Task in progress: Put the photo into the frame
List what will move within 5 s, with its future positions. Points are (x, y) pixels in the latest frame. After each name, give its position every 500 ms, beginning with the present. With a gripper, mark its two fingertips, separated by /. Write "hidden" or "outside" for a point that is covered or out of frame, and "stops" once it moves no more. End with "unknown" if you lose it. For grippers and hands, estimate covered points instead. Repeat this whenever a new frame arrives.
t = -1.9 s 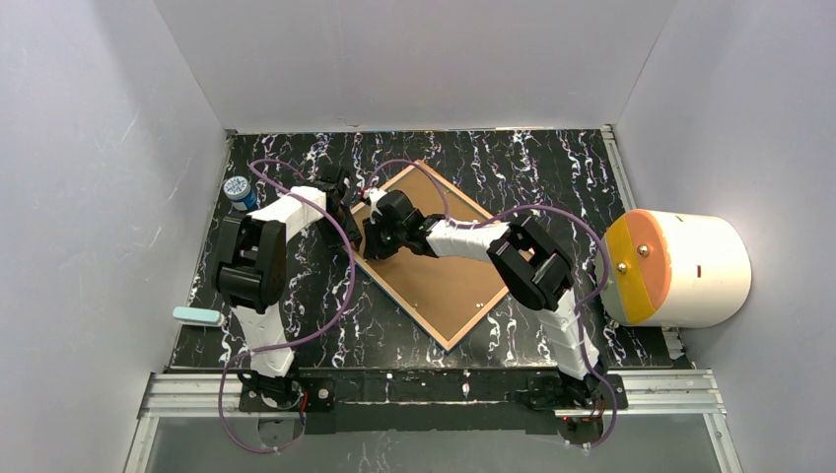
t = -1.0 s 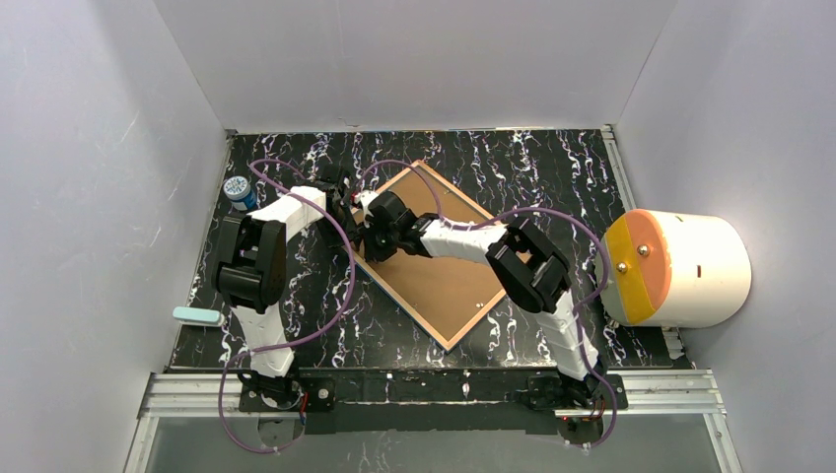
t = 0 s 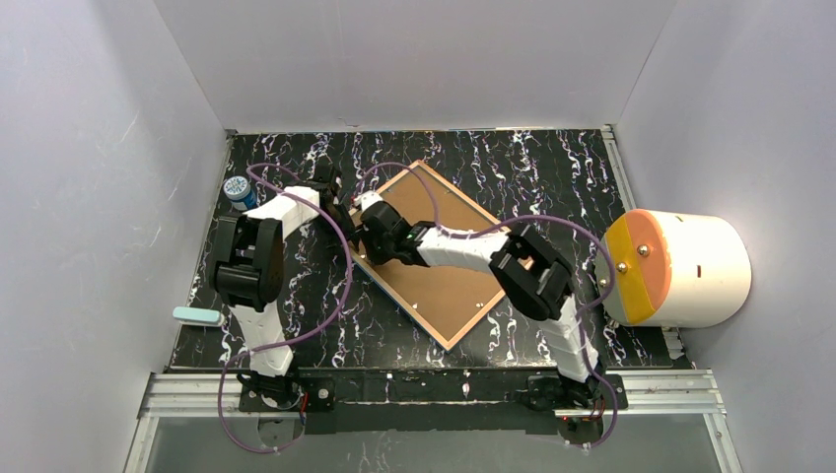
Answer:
robot's left gripper: (349, 256)/(359, 250) (350, 255)/(360, 250) (349, 257)/(362, 253) (340, 241)/(365, 236) (335, 215)/(365, 209) (342, 210)/(364, 205) (338, 231)/(348, 228) (331, 266)/(341, 262) stops
robot's right gripper: (369, 254)/(376, 250) (415, 206)/(426, 206) (449, 219)/(460, 221) (489, 205)/(509, 213) (496, 272)/(520, 283) (490, 285)/(517, 299) (492, 256)/(513, 264) (495, 241)/(518, 249) (504, 261)/(514, 265) stops

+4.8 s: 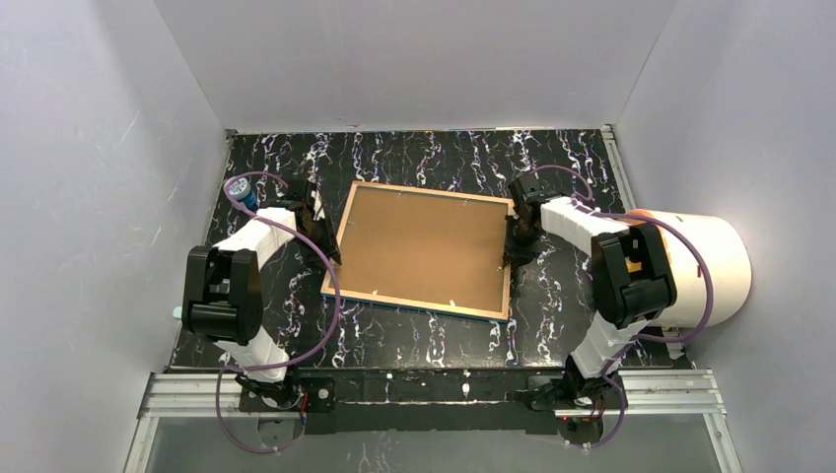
robot's left gripper: (332, 267)/(342, 263) (332, 267)/(342, 263) (332, 267)/(342, 263) (332, 267)/(342, 263) (332, 267)/(342, 263) (332, 267)/(342, 263) (332, 267)/(342, 263) (332, 267)/(342, 263) (330, 266)/(342, 261) (353, 235)/(366, 229) (456, 247)/(464, 245)

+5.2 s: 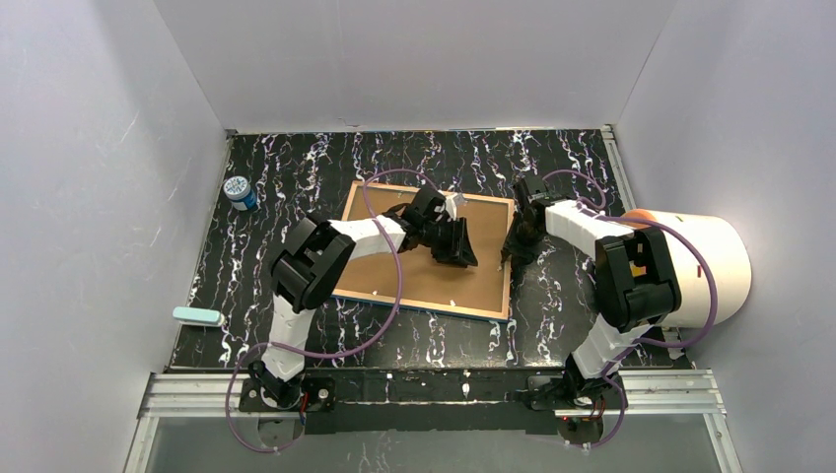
blue picture frame with balloon photo: (425, 247) (425, 247) (425, 247) (425, 247) (425, 247) (425, 247) (425, 247) (422, 245) (420, 243) (420, 233) (418, 225)
robot's left gripper: (470, 264)/(477, 262) (466, 263)/(473, 263) (465, 264)/(473, 264) (466, 264)/(474, 264) (466, 262)/(476, 262) (412, 224)/(434, 221) (313, 194)/(341, 179) (305, 211)/(331, 192) (303, 220)/(331, 199) (309, 266)/(335, 239) (337, 254)/(351, 226)
robot's right gripper: (504, 260)/(513, 264) (502, 263)/(512, 267) (503, 263)/(511, 266) (503, 264)/(510, 266) (504, 262)/(510, 264) (486, 212)/(507, 214) (407, 299)/(418, 279) (411, 311)/(416, 296) (402, 297)/(404, 291) (393, 277)/(396, 272) (382, 259)/(386, 255)

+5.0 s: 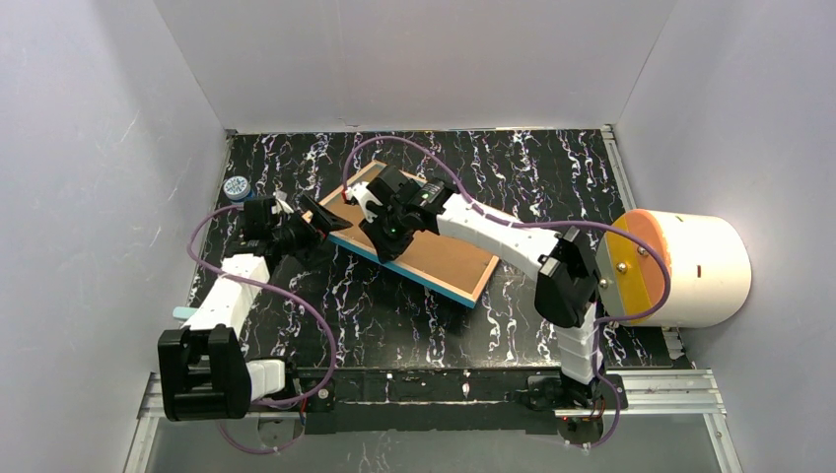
blue picture frame with balloon photo: (418, 225) (416, 222) (414, 219) (412, 217) (408, 213) (407, 207) (417, 198) (445, 186) (461, 180) (475, 176) (464, 192)
robot's left gripper: (337, 252)/(351, 224) (357, 242)/(363, 226) (353, 224)/(355, 218) (352, 220)/(353, 214) (350, 217)/(352, 211) (341, 202)/(355, 169) (327, 157)/(343, 124) (324, 149)/(342, 117) (330, 163)/(351, 134) (335, 179)/(356, 151) (336, 189)/(357, 164)
robot's right gripper: (382, 260)/(385, 255) (377, 257)/(382, 253) (373, 249)/(394, 230) (376, 255)/(386, 234) (382, 241)/(385, 231) (379, 229)/(384, 218) (400, 195)/(408, 185) (424, 169)/(433, 162) (446, 148)/(455, 144) (477, 128)/(486, 128) (498, 131)/(504, 134)

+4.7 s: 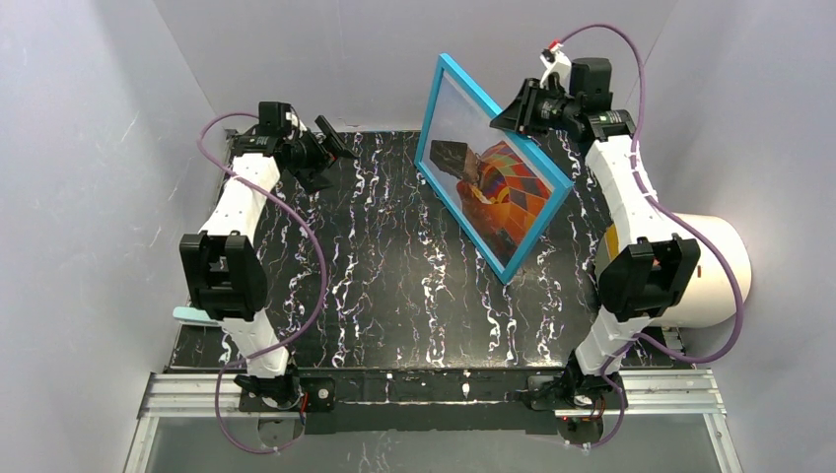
blue picture frame with balloon photo: (482, 174) (448, 210) (424, 228) (410, 236) (411, 237) (411, 240) (411, 242) (410, 244) (413, 240) stops
robot's left gripper: (337, 182)/(357, 155) (330, 210)/(353, 187) (322, 192)/(348, 175) (335, 183)/(359, 170) (345, 180)/(366, 170) (347, 185)/(367, 175) (345, 194)/(366, 183) (340, 199)/(362, 187) (329, 227)/(349, 214) (349, 291)/(369, 276) (328, 297)/(360, 283)
robot's right gripper: (491, 124)/(498, 125) (487, 161)/(491, 164) (468, 194)/(471, 198) (454, 210)/(458, 213) (455, 213)/(464, 218) (470, 203)/(488, 208) (479, 289)/(504, 295) (473, 279)/(498, 289) (486, 223)/(506, 235) (471, 182)/(486, 190) (467, 173)/(484, 183)

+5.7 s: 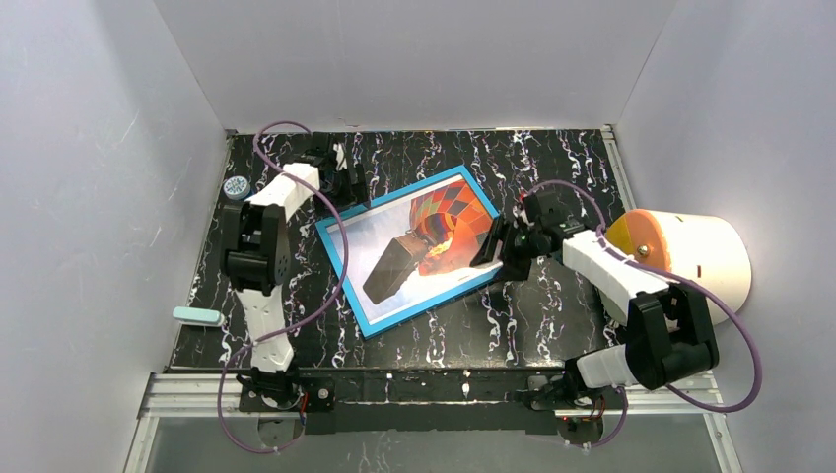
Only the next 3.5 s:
robot's left gripper: (341, 215)/(370, 206) (350, 211)/(377, 204) (346, 227)/(360, 222) (345, 273)/(359, 267) (318, 252)/(346, 243) (292, 203)/(329, 191) (229, 190)/(271, 172) (210, 209)/(254, 188)
robot's right gripper: (472, 262)/(494, 276) (470, 279)/(492, 294) (475, 247)/(493, 259) (464, 211)/(477, 220) (478, 192)/(497, 201) (516, 161)/(551, 173) (607, 157)/(652, 176) (608, 163)/(654, 182)

